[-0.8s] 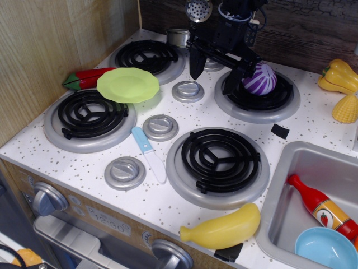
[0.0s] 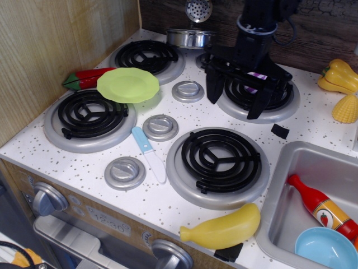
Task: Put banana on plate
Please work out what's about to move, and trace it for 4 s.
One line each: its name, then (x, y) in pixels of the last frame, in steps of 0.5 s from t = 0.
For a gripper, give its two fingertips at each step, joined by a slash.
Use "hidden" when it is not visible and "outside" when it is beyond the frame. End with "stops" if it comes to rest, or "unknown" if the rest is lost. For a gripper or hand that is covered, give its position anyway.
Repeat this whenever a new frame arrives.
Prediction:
yellow toy banana: (225, 229) (225, 229) (225, 229) (222, 232) (216, 221) (201, 188) (147, 86) (121, 74) (119, 82)
black robot gripper: (213, 103)/(252, 118) (235, 149)/(278, 175) (225, 194)/(268, 225) (220, 217)/(250, 250) (216, 205)/(242, 234) (200, 173)/(225, 197) (148, 76)/(169, 95) (122, 68)/(137, 85) (118, 77)/(129, 93)

